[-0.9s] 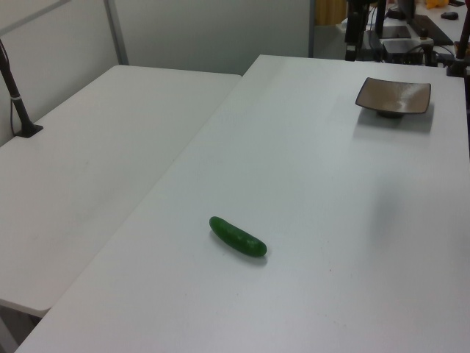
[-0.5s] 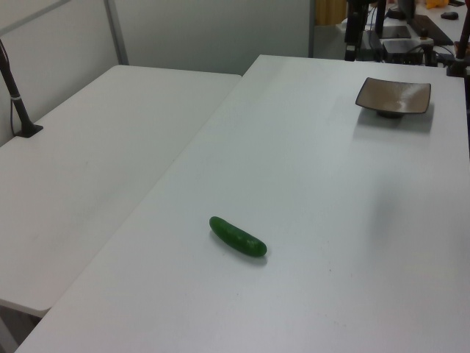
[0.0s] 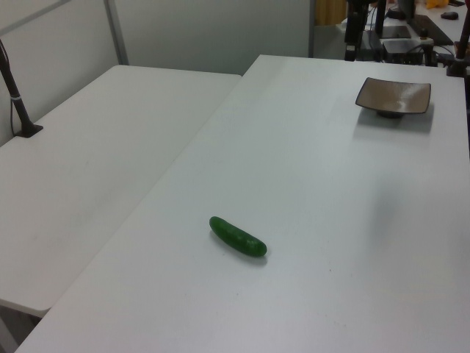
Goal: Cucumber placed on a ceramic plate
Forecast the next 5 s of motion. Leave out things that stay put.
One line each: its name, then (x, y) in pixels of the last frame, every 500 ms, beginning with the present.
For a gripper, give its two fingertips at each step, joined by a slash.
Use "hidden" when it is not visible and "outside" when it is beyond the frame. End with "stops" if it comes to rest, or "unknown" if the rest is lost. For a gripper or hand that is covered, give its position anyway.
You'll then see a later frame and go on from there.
green cucumber: (238, 238) (238, 238) (238, 238) (238, 238) (238, 238) (238, 238) (238, 238) (237, 238) (235, 233) (239, 178) (278, 110)
gripper: (355, 49)/(349, 62) (350, 58)/(343, 71) (318, 84)/(300, 95) (283, 139)/(261, 152) (248, 188)/(225, 202) (239, 212)/(219, 230) (242, 223)/(224, 244) (242, 232)/(227, 252) (237, 238)/(230, 249) (234, 183)/(225, 191) (276, 112)/(267, 118)

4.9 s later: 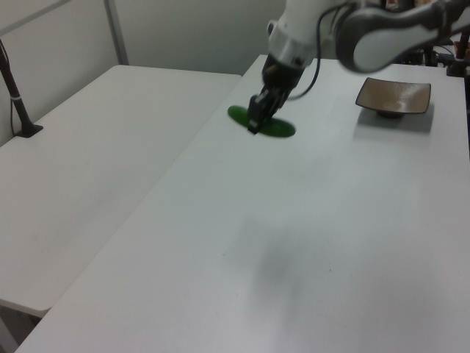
green cucumber: (261, 123) (328, 72) (363, 48) (380, 48) (382, 75) (385, 94) (388, 101) stops
gripper: (263, 126)/(253, 132) (327, 78)/(323, 83) (363, 54)/(363, 59) (383, 45)/(381, 49) (379, 78)/(378, 85) (385, 89)/(384, 98) (388, 69)/(385, 82) (386, 20)/(381, 29) (372, 27)/(363, 35) (355, 51)/(349, 62) (347, 52)/(345, 63)

